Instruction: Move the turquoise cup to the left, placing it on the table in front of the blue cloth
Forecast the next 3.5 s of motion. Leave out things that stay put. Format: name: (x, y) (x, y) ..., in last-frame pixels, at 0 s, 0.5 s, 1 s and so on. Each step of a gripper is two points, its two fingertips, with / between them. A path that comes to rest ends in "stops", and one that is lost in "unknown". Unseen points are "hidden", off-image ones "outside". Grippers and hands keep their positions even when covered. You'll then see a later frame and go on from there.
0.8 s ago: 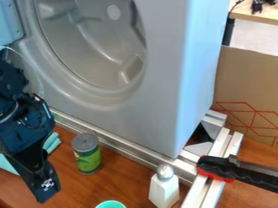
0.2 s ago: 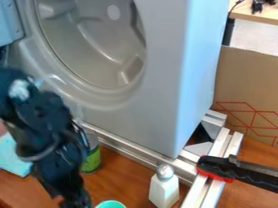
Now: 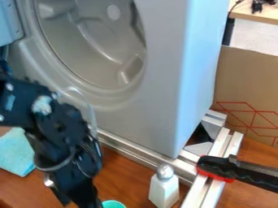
turquoise cup: (113, 206) (113, 206) (105, 204) (87, 196) (68, 187) (50, 175) (39, 175) (39, 178)
black robot gripper: outside outside outside outside outside (53, 162)/(36, 176) (46, 161)/(26, 175) (47, 163)/(27, 178)

